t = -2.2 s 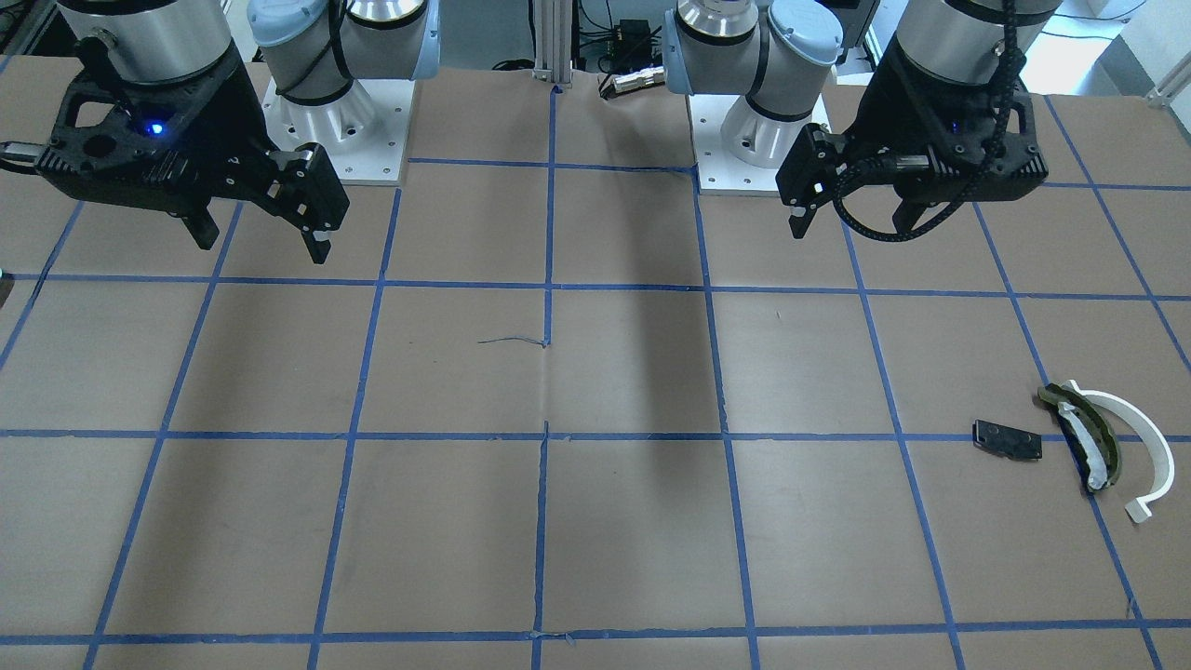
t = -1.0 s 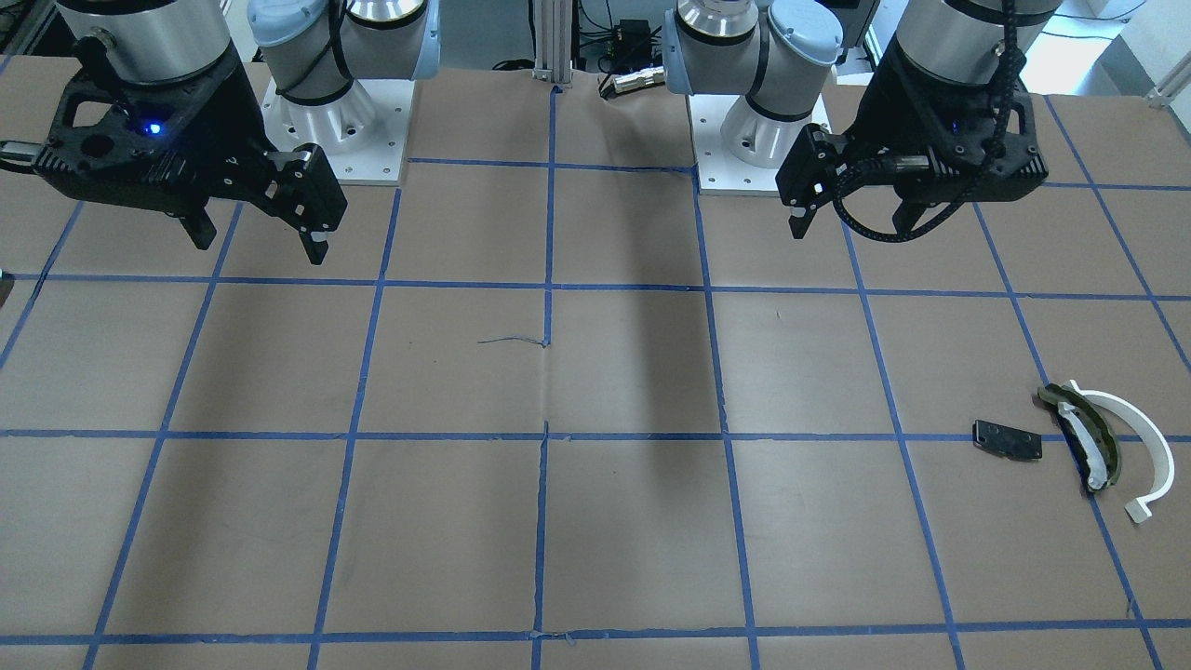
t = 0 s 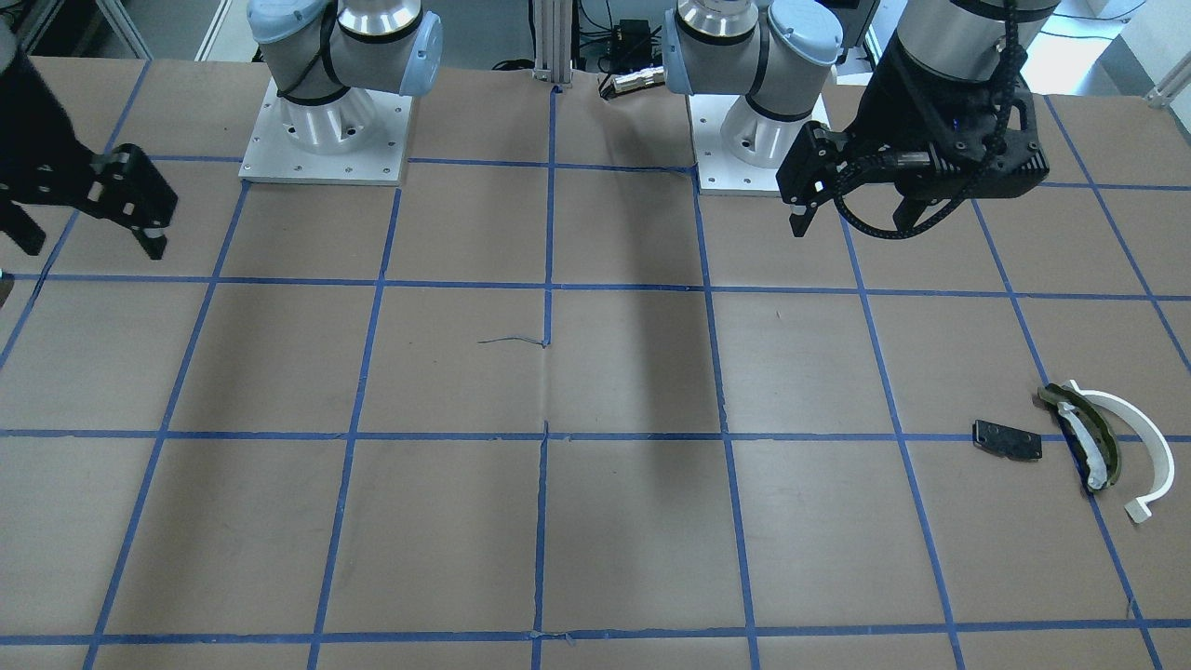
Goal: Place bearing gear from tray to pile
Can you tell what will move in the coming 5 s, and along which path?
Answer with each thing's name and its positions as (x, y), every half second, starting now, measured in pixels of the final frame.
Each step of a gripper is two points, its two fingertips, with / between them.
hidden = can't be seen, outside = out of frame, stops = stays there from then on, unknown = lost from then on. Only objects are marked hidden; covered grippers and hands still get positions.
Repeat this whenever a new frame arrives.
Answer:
robot's right gripper: (158, 252)/(44, 247) outside outside outside outside outside outside outside outside outside outside

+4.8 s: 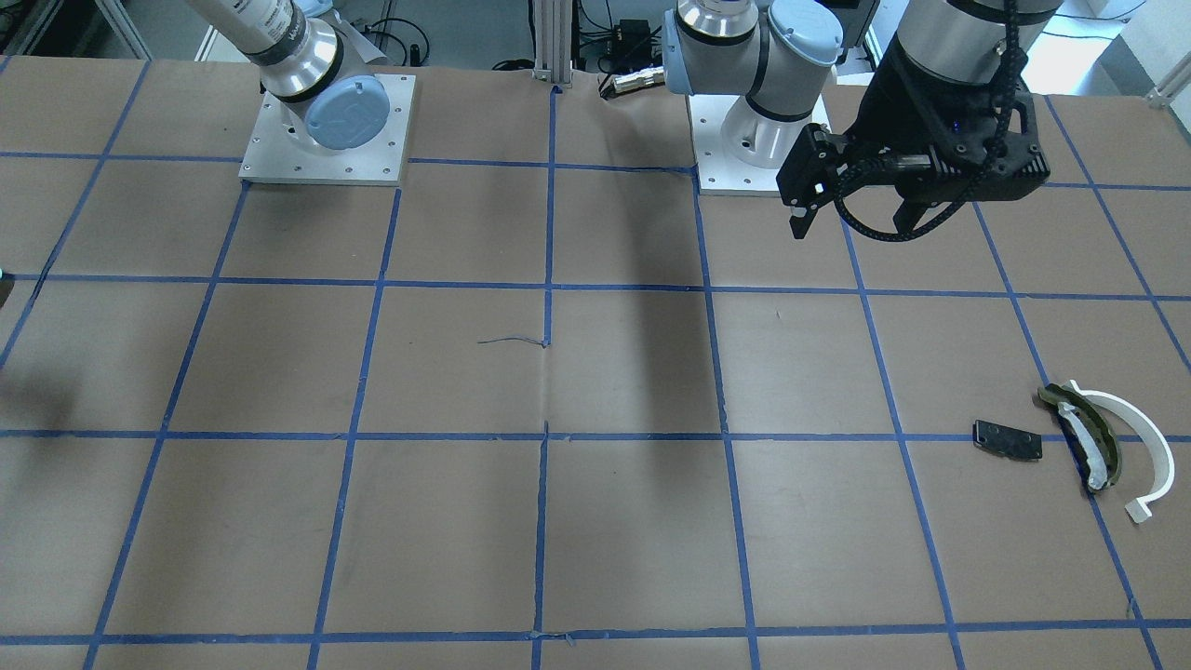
robot's left gripper: (894, 230)/(799, 232) (894, 229)/(800, 231) (894, 229)/(800, 232) (895, 227)/(800, 230) (895, 226)/(800, 228) (896, 208)/(803, 210) (875, 235)/(788, 239) (793, 319)/(716, 329) (636, 379)/(561, 378) (562, 412)/(494, 397) (542, 419)/(480, 399)
robot's right gripper: outside outside (124, 275)/(99, 274) (381, 314)/(361, 310) (519, 368)/(500, 363) (542, 391)/(523, 386) (544, 392)/(473, 376) (405, 351)/(321, 339) (234, 301)/(137, 304) (37, 263)/outside outside

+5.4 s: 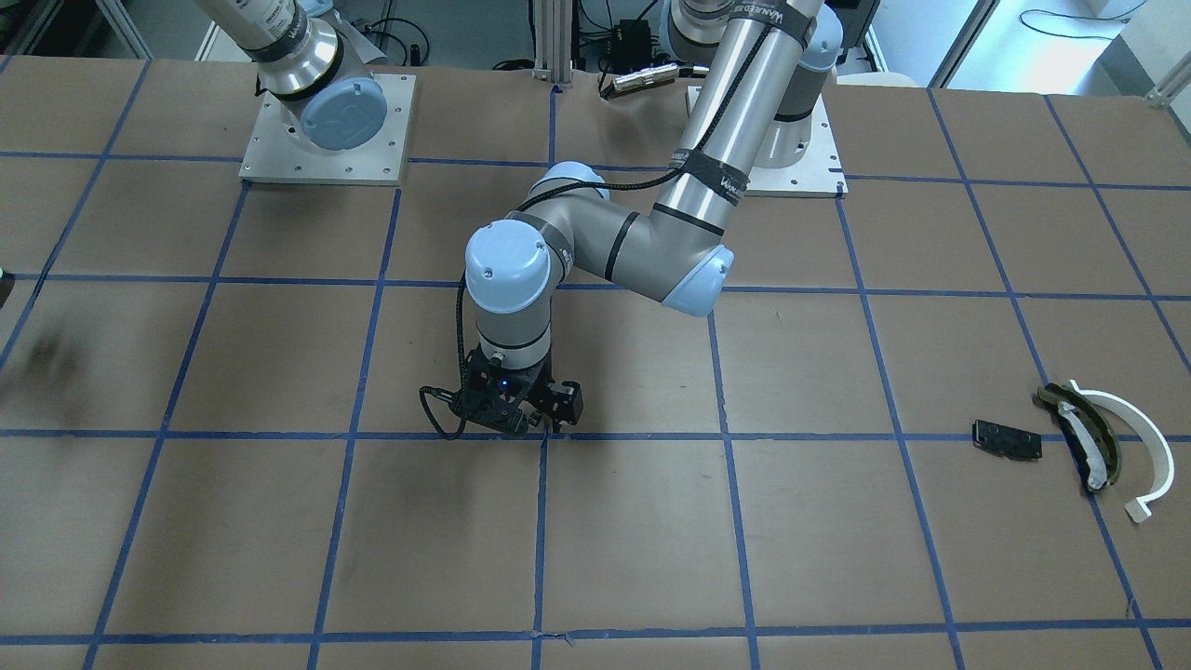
robot's left gripper: (554, 427)/(494, 407) (560, 434)/(517, 420) (559, 438)/(550, 435) (664, 447)/(654, 445) (891, 444)/(880, 444) (992, 400)/(983, 400) (978, 386)/(965, 387) (1008, 385)/(962, 389) (1016, 381)/(952, 384) (949, 384)/(885, 392) (889, 379)/(823, 385)
robot's right gripper: outside outside outside outside outside outside outside outside (223, 291)/(200, 298) (441, 340)/(421, 343) (536, 373)/(518, 373)

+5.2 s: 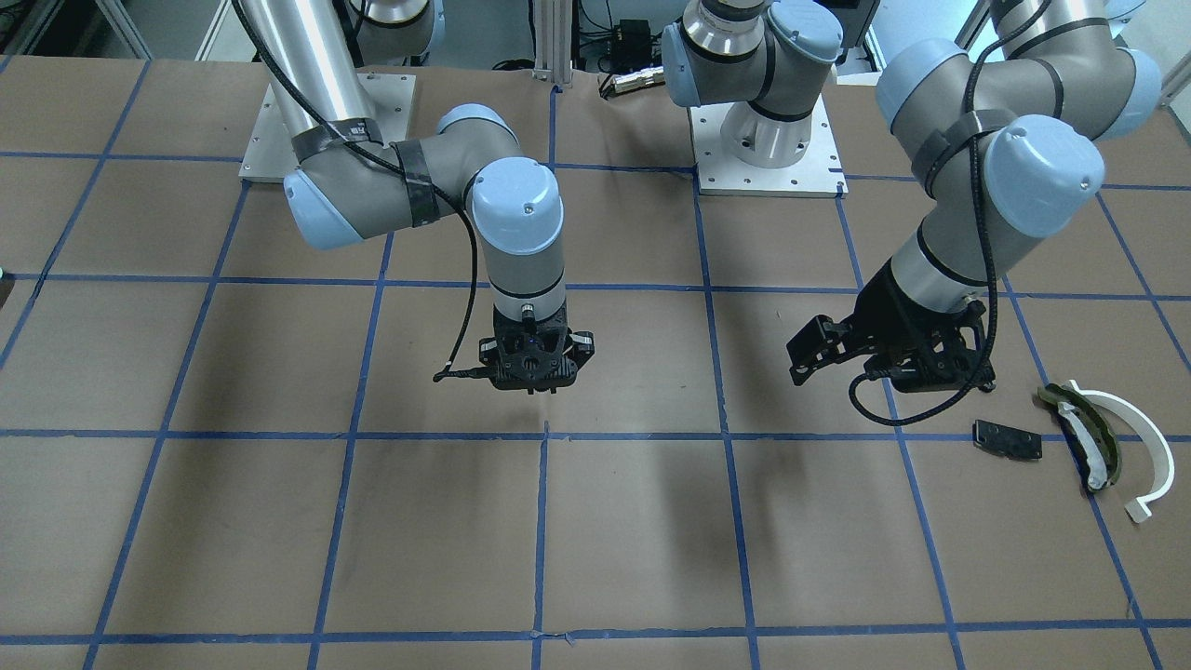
robot's left gripper: (865, 375)/(798, 380) (809, 361)/(743, 366) (725, 357)/(659, 363) (634, 371)/(568, 383) (578, 405)/(513, 418) (569, 415)/(514, 427) (562, 411)/(525, 420) (558, 412)/(525, 418) (553, 415)/(532, 419) (658, 416)/(635, 417) (891, 398)/(868, 396)
robot's right gripper: (549, 387)/(530, 388) (563, 384)/(501, 387) (466, 336)/(387, 334) (435, 255)/(339, 257) (425, 246)/(325, 254) (380, 268)/(279, 262) (337, 275)/(233, 269) (326, 266)/(223, 268) (332, 256)/(231, 259) stops

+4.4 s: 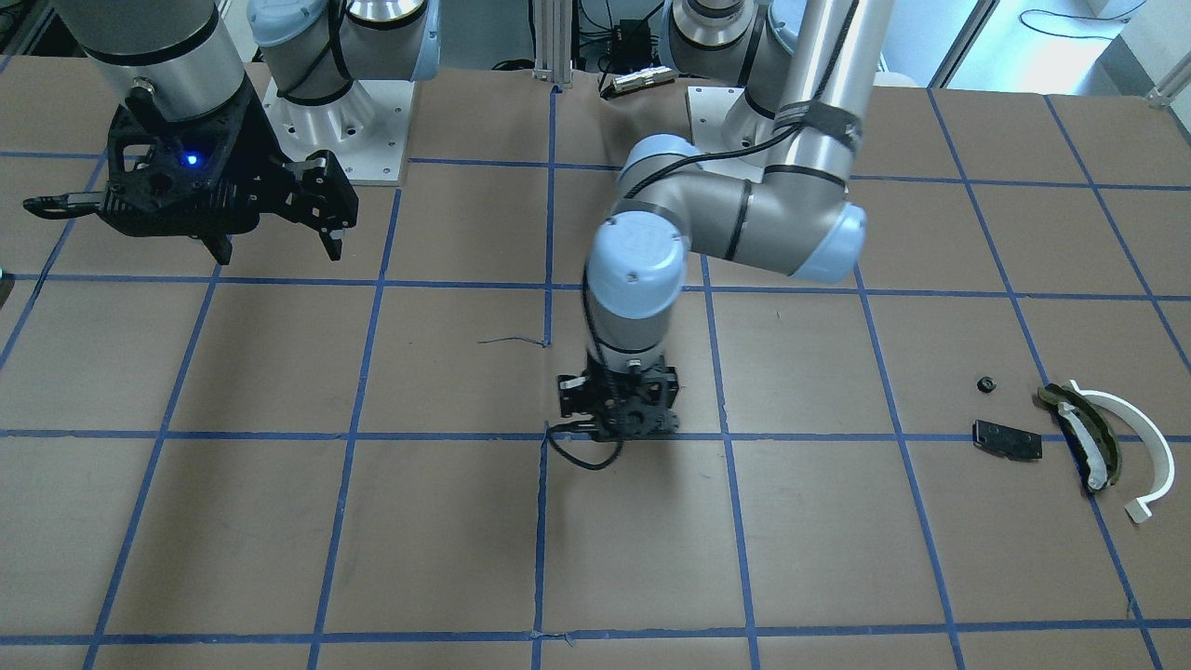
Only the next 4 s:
robot's left gripper: (620, 418)/(598, 419) (855, 403)/(831, 402) (991, 372)/(969, 368) (995, 375)/(975, 372) (978, 386)/(959, 382) (976, 387)/(956, 384) (1009, 385)/(949, 376) (966, 339)/(887, 335) (851, 278)/(762, 276)

